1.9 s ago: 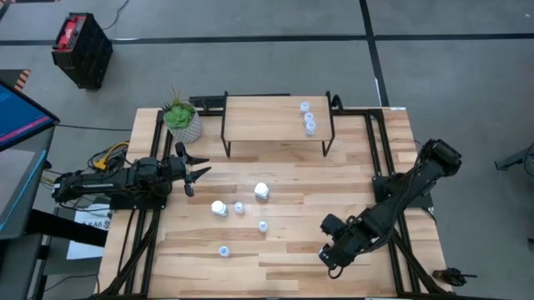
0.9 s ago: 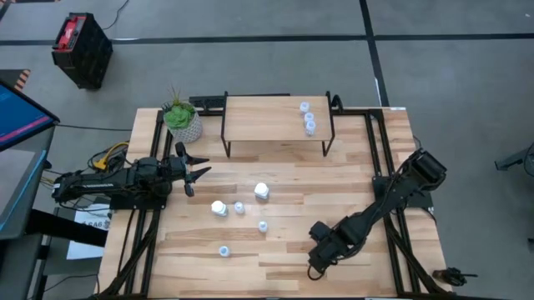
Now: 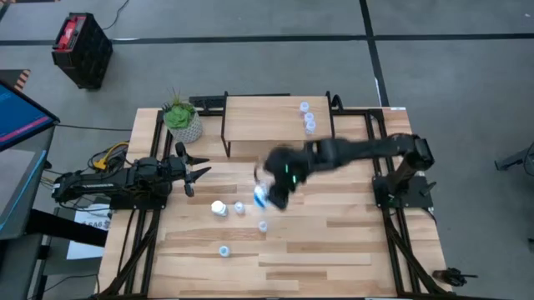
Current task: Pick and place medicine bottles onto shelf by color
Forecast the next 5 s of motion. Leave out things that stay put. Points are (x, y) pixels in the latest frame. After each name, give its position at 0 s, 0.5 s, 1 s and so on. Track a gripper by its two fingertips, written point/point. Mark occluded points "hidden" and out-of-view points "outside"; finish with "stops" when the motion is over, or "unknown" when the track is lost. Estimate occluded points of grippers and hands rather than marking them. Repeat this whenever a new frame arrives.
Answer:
large white medicine bottle: (261, 197) (263, 148) (264, 98) (273, 109) (279, 119) (281, 121) (283, 122) stops
robot's right gripper: (266, 200)/(269, 193) (255, 122)/(258, 115) (265, 101)/(268, 94) (272, 112)/(274, 104) (281, 123)/(281, 114) (284, 129)/(284, 120) (286, 128)/(285, 118) (288, 128)/(287, 117) (285, 125)/(284, 113) (282, 125)/(282, 112) (294, 124)/(294, 110)

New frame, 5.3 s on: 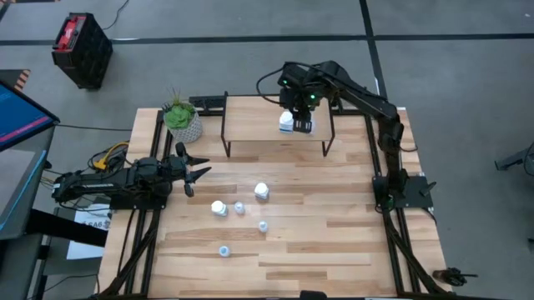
large white medicine bottle: (286, 122) (286, 122) (282, 122) (275, 122) (268, 122) (263, 121) stops
robot's left gripper: (210, 161)/(211, 167) (210, 161)/(211, 167) (210, 161)/(211, 167) (210, 161)/(211, 167) (210, 161)/(211, 167) (210, 161)/(211, 167) (210, 161)/(211, 167) (210, 161)/(211, 167) (210, 161)/(211, 167) (212, 158)/(213, 171) (218, 191)/(213, 204)
robot's right gripper: (296, 119)/(297, 109) (298, 123)/(298, 120) (292, 124)/(292, 121) (282, 124)/(282, 121) (278, 124)/(278, 121) (273, 120)/(273, 117) (269, 116)/(269, 113) (271, 101)/(272, 98) (294, 139)/(294, 136) (320, 165)/(320, 162) (324, 179)/(325, 176)

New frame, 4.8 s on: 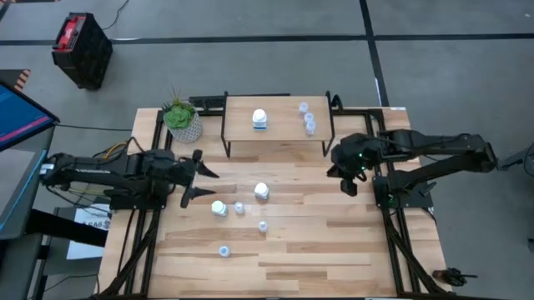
large white medicine bottle: (219, 208) (219, 208) (219, 208) (219, 208) (233, 171) (247, 132) (240, 121) (237, 118) (239, 119) hidden (239, 119)
robot's left gripper: (219, 178)/(216, 192) (220, 198)/(215, 212) (222, 203)/(218, 216) (222, 204)/(220, 213) (239, 163)/(238, 171) (250, 128)/(250, 135) (241, 116)/(241, 122) (238, 112)/(238, 123) (240, 102)/(241, 114) (251, 149)/(247, 160) (245, 179)/(242, 190)
robot's right gripper: (326, 176)/(326, 173) (321, 181)/(321, 178) (318, 184)/(318, 181) (318, 184)/(318, 181) (316, 184)/(316, 181) (315, 184)/(315, 181) (315, 184)/(316, 181) (315, 184)/(316, 181) (315, 184)/(315, 181) (319, 185)/(319, 182) (329, 198)/(329, 195)

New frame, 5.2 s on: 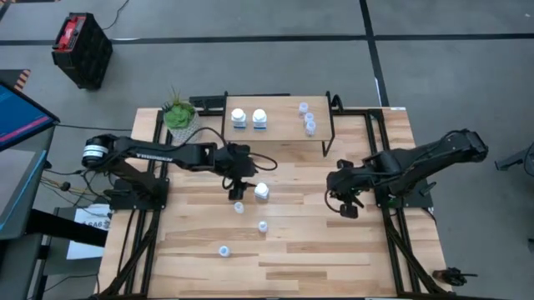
large white medicine bottle: (262, 192) (262, 192) (262, 192) (257, 183) (248, 158) (240, 133) (240, 127) (241, 124) (241, 123) hidden hidden
robot's left gripper: (258, 173)/(256, 185) (261, 178)/(258, 192) (267, 182)/(262, 199) (265, 185)/(263, 194) (249, 147)/(247, 155) (240, 126)/(239, 134) (242, 119)/(242, 129) (241, 112)/(241, 127) (247, 103)/(248, 119) (258, 108)/(259, 124) (251, 132)/(249, 148)

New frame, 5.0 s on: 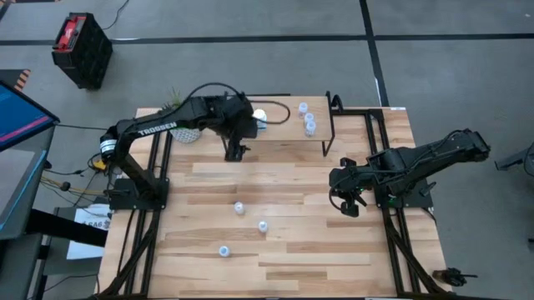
large white medicine bottle: (259, 120) (259, 120) (259, 120) (259, 120) (259, 120) (259, 120) (259, 120) (259, 122) (259, 126) (246, 132) (239, 133)
robot's left gripper: (251, 132)/(249, 148) (243, 130)/(242, 141) (240, 124)/(240, 133) (240, 120)/(241, 129) (249, 119)/(249, 129) (255, 103)/(255, 116) (260, 104)/(260, 121) (261, 113)/(260, 129) (260, 121)/(259, 131) (245, 130)/(244, 138) (237, 130)/(236, 137)

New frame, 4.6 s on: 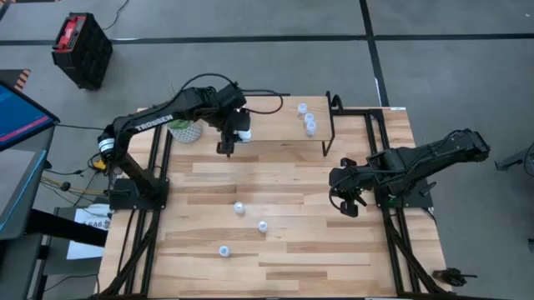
robot's left gripper: (242, 130)/(241, 138) (237, 130)/(236, 137) (240, 126)/(239, 134) (240, 123)/(239, 132) (240, 121)/(238, 133) (244, 117)/(243, 130) (247, 130)/(244, 144) (223, 161)/(218, 174) (205, 187)/(201, 200) (213, 191)/(213, 201) (216, 192)/(217, 202)
robot's right gripper: (331, 196)/(331, 193) (330, 196)/(330, 193) (330, 196)/(330, 193) (330, 196)/(330, 193) (330, 196)/(330, 193) (330, 196)/(331, 193) (331, 196)/(331, 193) (320, 198)/(320, 195) (293, 219)/(293, 216) (281, 231)/(281, 228) (282, 228)/(282, 223)

